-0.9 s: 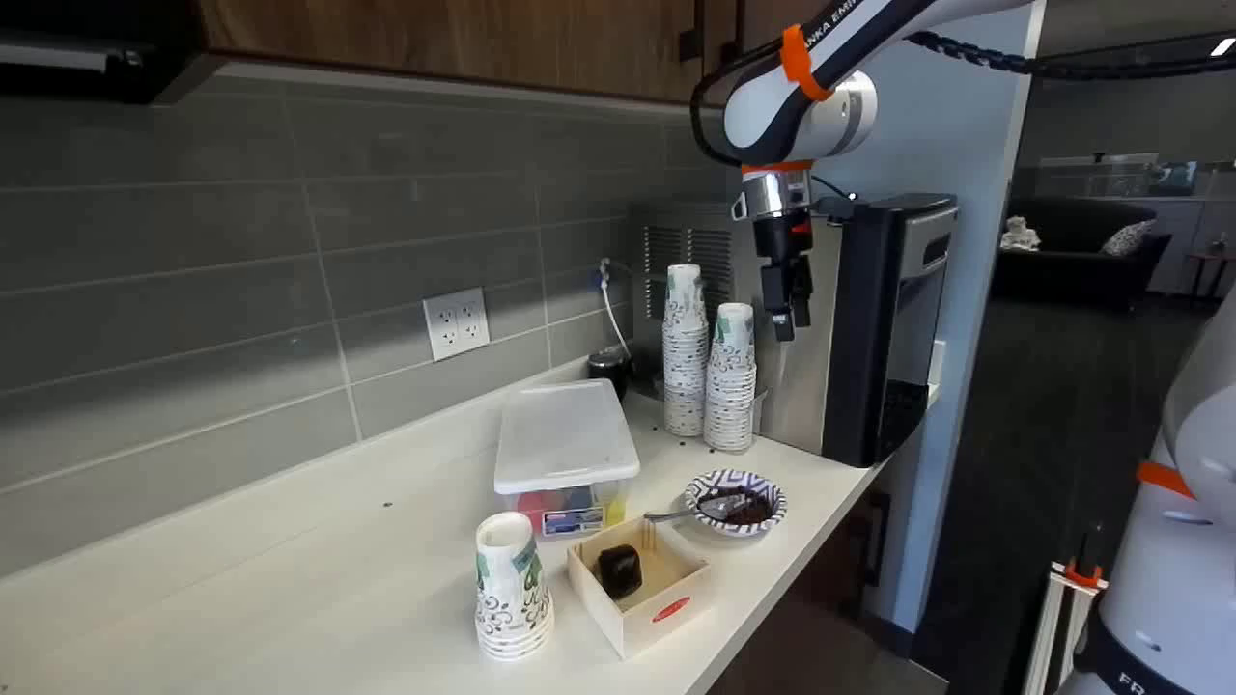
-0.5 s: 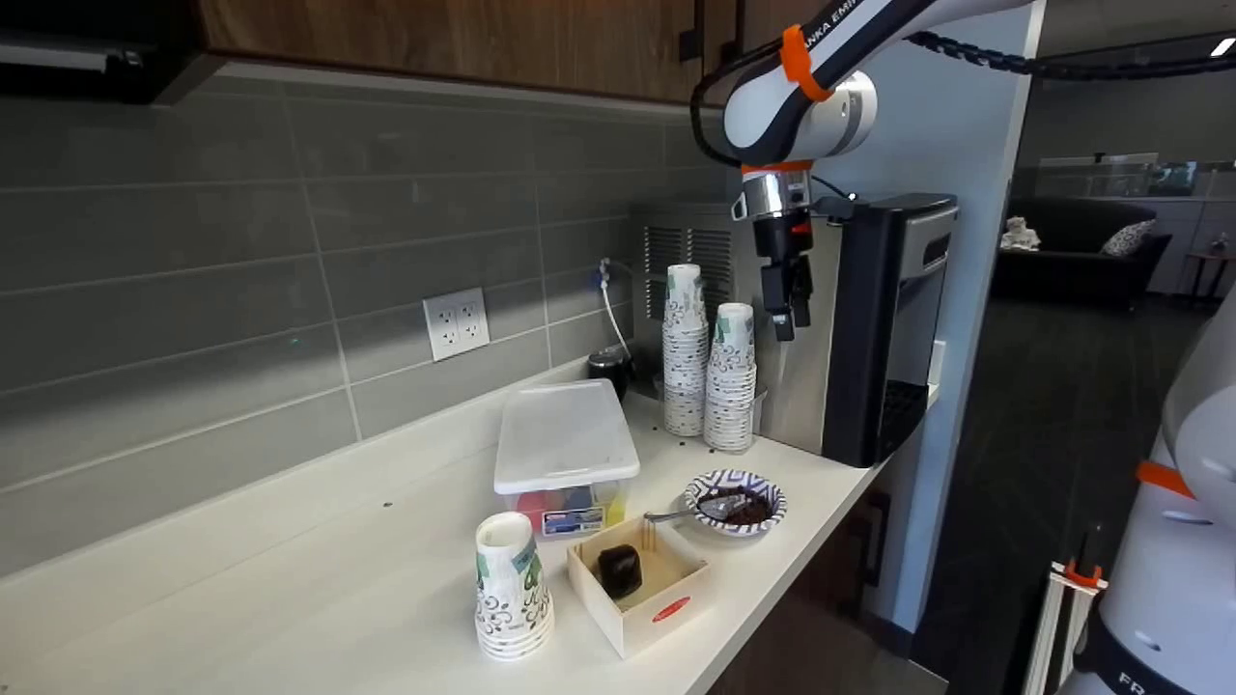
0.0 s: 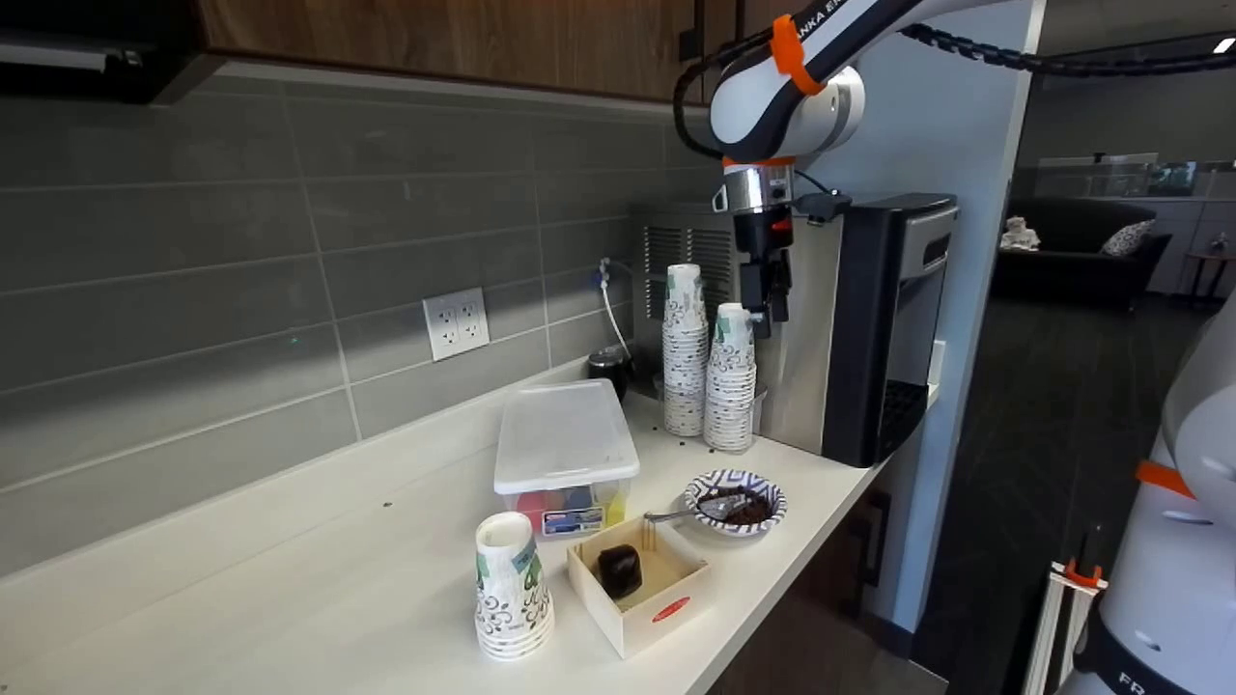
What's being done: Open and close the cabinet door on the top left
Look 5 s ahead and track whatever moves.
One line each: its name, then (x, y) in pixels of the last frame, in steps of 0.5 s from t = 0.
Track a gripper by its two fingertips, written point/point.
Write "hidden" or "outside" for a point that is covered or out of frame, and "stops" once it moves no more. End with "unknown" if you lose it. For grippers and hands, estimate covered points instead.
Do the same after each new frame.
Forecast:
gripper: (781, 322)/(765, 338) (739, 284)/(712, 305) (765, 187)/(728, 213) (775, 17)/(729, 52) outside outside outside outside outside outside outside

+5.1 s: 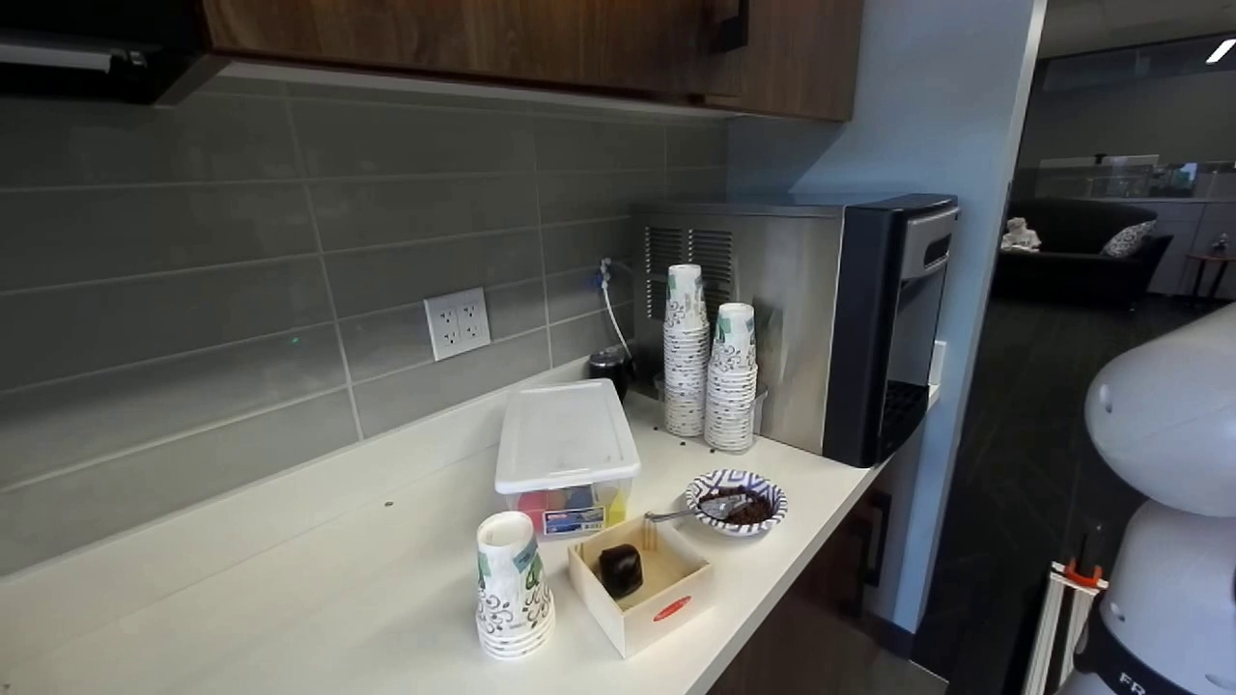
wooden cabinet door: (500, 37) (521, 35) (539, 33) (553, 30) (562, 29) (564, 29) (561, 29) (553, 31) (539, 33) (520, 36) (484, 40)

